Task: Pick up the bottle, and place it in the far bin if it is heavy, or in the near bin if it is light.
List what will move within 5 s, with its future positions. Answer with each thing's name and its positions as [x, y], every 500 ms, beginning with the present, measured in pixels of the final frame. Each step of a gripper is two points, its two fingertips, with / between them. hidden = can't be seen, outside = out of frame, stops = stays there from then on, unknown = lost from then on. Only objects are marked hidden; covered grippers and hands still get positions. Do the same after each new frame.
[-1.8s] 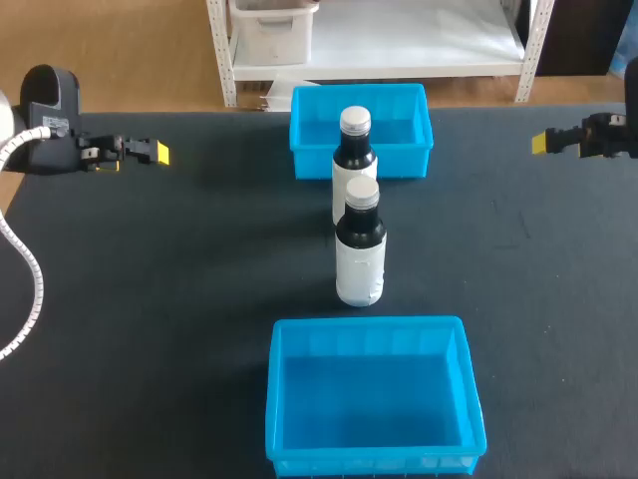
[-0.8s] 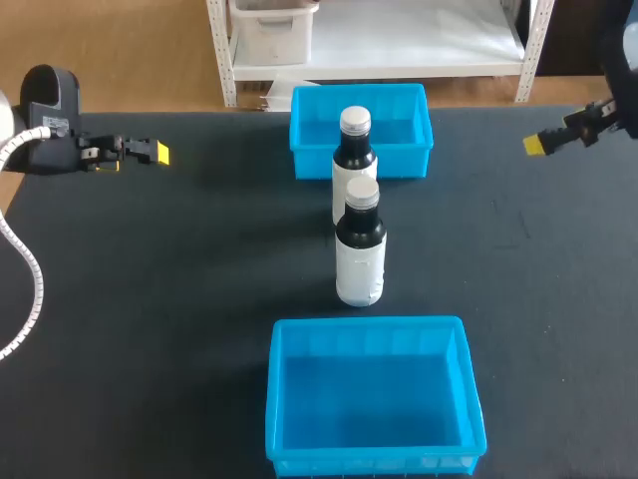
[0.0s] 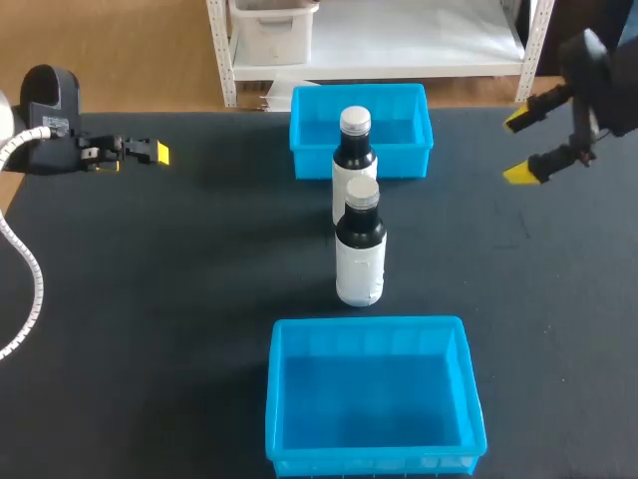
dark bottle with white label: [361, 244] [361, 244] [361, 244] [361, 244] [361, 244] [361, 243] [375, 234] [414, 218] [467, 197] [499, 179] [481, 190]
robot's right gripper: [509, 176]/[509, 130] [467, 219]/[463, 168] [412, 238]/[406, 188] [376, 243]/[369, 195] [357, 243]/[353, 198] [353, 230]/[351, 203] [358, 221]/[356, 200] [402, 197]/[404, 177] [461, 174]/[467, 155] [498, 154]/[505, 134] [482, 161]/[481, 136]

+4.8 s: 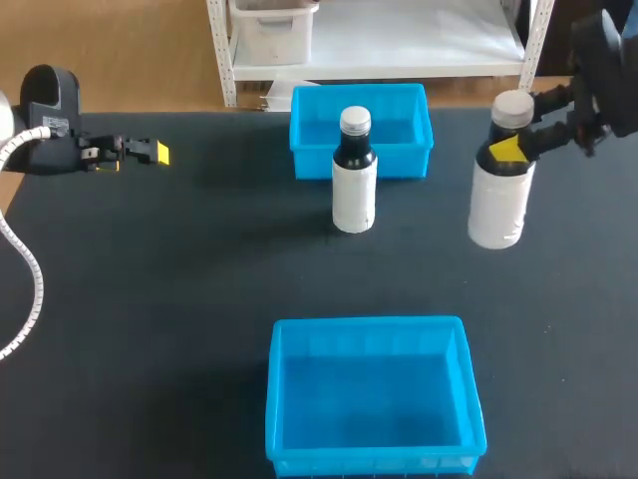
dark bottle with white label: [502, 173] [448, 216] [394, 259] [357, 295] [345, 320] [332, 346] [333, 356] [336, 361] stops
robot's right gripper: [494, 151]/[497, 129] [452, 181]/[445, 154] [392, 220]/[381, 192] [337, 289]/[322, 260] [321, 318]/[304, 291] [325, 336]/[307, 308] [325, 344]/[307, 318] [341, 353]/[304, 300] [395, 293]/[368, 243] [445, 202]/[443, 160] [416, 163]/[419, 124]

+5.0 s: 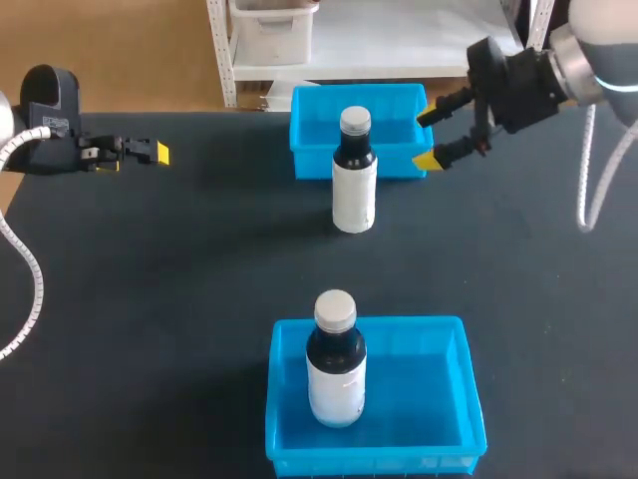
dark bottle with white label: [354, 173] [354, 173] [354, 173] [354, 173] [358, 168] [386, 151] [432, 129] [407, 105] [383, 82] [358, 66] [340, 82]
robot's right gripper: [416, 163]/[419, 124] [376, 153]/[377, 116] [353, 157]/[352, 121] [347, 155]/[347, 131] [347, 151]/[346, 134] [379, 129]/[379, 112] [441, 102]/[444, 85] [454, 52]/[459, 33] [392, 39]/[394, 20] [347, 48]/[348, 29] [333, 63]/[334, 46]

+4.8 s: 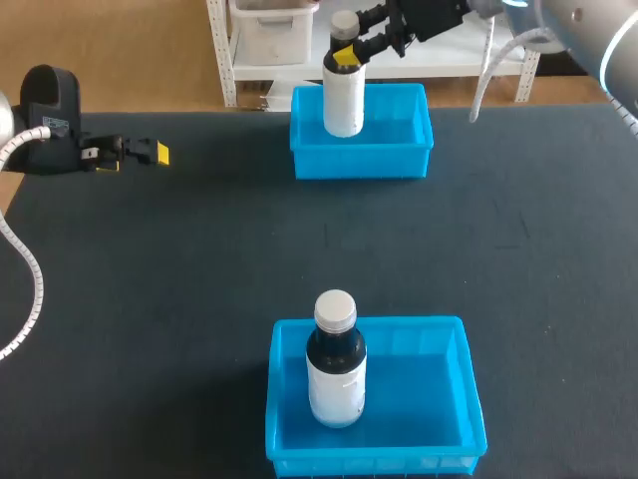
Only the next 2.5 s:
dark bottle with white label: [344, 77] [335, 91] [331, 100] stops
robot's right gripper: [336, 58]/[336, 40] [327, 72]/[328, 54] [321, 81]/[324, 64] [319, 85]/[325, 64] [342, 82]/[354, 50] [420, 73]/[425, 50]

